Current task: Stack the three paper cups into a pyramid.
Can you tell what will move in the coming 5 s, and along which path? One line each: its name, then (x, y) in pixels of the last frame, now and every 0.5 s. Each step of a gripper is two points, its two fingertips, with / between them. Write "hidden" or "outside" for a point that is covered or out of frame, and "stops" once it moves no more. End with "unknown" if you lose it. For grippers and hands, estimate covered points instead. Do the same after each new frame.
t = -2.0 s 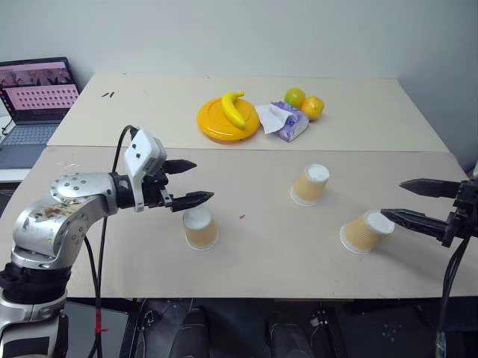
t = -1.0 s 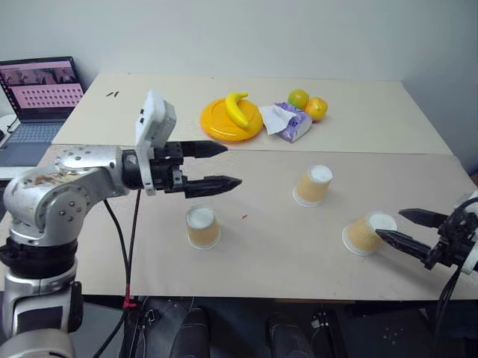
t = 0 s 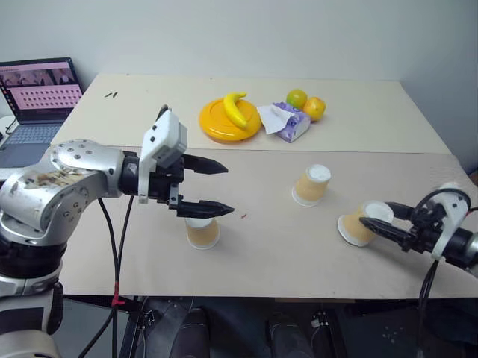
tan paper cup: (364, 223) (314, 218) (275, 226) (269, 222) stops
tan paper cup: (310, 185) (310, 185) (310, 185) (310, 185) (310, 185) (310, 185) (314, 189) (333, 209) (312, 225) (304, 226) (305, 227)
left gripper: (229, 171)/(235, 210) (232, 170)/(238, 210) (232, 177)/(238, 217) (233, 174)/(240, 214) (242, 170)/(248, 210) (242, 168)/(249, 208) (240, 169)/(248, 209) (242, 169)/(250, 208) (246, 167)/(252, 207) stops
right gripper: (379, 203)/(359, 219) (325, 192)/(309, 217) (281, 202)/(267, 225) (272, 198)/(261, 225) (343, 174)/(325, 195) (335, 166)/(318, 185) (317, 166)/(303, 186) (332, 185)/(323, 207) (310, 202)/(303, 226) (301, 202)/(292, 228) (316, 203)/(305, 228)

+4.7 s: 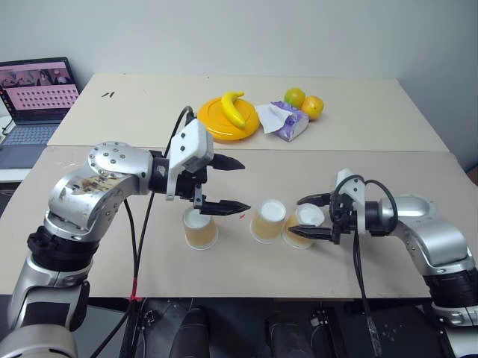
tan paper cup: (302, 227) (307, 227) (312, 227) (310, 228) (306, 230) stops
left gripper: (246, 167)/(252, 207) (248, 164)/(254, 204) (249, 162)/(255, 202) (249, 161)/(255, 202) (249, 160)/(255, 201) (248, 160)/(255, 201) (232, 151)/(236, 185) (171, 163)/(190, 186) (165, 209)/(189, 233) (176, 214)/(201, 237) (187, 206)/(214, 229)
right gripper: (297, 203)/(288, 228) (328, 203)/(317, 227) (360, 202)/(347, 226) (344, 201)/(331, 225) (331, 198)/(318, 222) (319, 195)/(306, 220) (359, 176)/(347, 200) (350, 179)/(353, 212) (340, 183)/(348, 217) (342, 167)/(353, 203) (346, 146)/(360, 184)

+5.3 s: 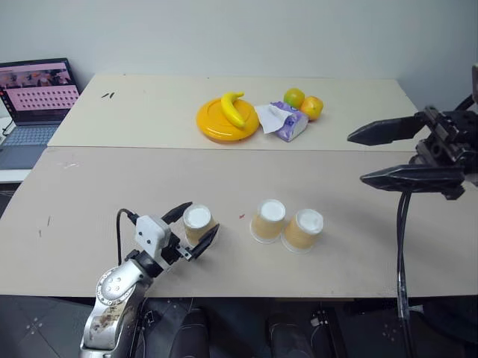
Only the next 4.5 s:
tan paper cup: (201, 227) (203, 219) (247, 160) (288, 179) (302, 183) (305, 189) (304, 202) stops
left gripper: (193, 201)/(220, 224) (199, 194)/(218, 208) (253, 131)/(270, 153) (305, 147)/(316, 171) (321, 153)/(331, 177) (324, 159)/(334, 183) (326, 174)/(333, 200) (325, 173)/(332, 203) (329, 155)/(338, 192) (338, 92)/(357, 136)
right gripper: (347, 139)/(360, 178) (349, 139)/(361, 177) (347, 160)/(354, 198) (354, 180)/(351, 220) (365, 184)/(358, 224) (367, 188)/(359, 228) (371, 191)/(362, 230) (373, 190)/(364, 230) (375, 186)/(365, 225) (377, 184)/(367, 222)

